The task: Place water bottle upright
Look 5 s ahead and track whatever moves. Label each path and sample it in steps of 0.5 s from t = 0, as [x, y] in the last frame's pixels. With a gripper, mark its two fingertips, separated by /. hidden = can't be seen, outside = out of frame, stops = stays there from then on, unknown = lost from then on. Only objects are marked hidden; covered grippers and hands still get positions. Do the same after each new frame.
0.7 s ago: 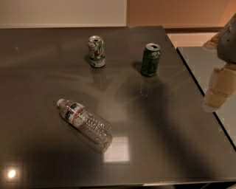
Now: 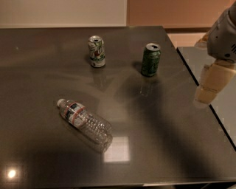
robot gripper: [199, 105]/[197, 45] [173, 100]/[176, 43] [147, 95]/[156, 41] [121, 94]/[135, 42] [98, 103]/[117, 52] [77, 116]/[104, 65] [60, 128]/[93, 79] [55, 135]/[89, 87] [56, 138]/[86, 95] [62, 135]/[81, 107] [67, 123]/[78, 106]

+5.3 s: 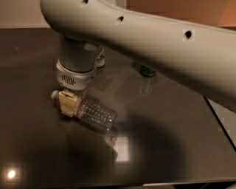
clear plastic water bottle: [86, 110] [89, 92] [92, 77] [97, 73] [103, 72] [106, 73] [108, 75] [110, 77] [111, 78] stops
robot gripper: [69, 116]/[79, 99] [72, 96]/[81, 80] [77, 79]/[83, 63] [84, 74]/[89, 58] [93, 75]/[99, 56] [99, 77]/[107, 57] [101, 78]/[110, 60] [104, 79]/[113, 62] [105, 79]/[114, 63] [106, 80]/[116, 64] [107, 80]/[117, 64]

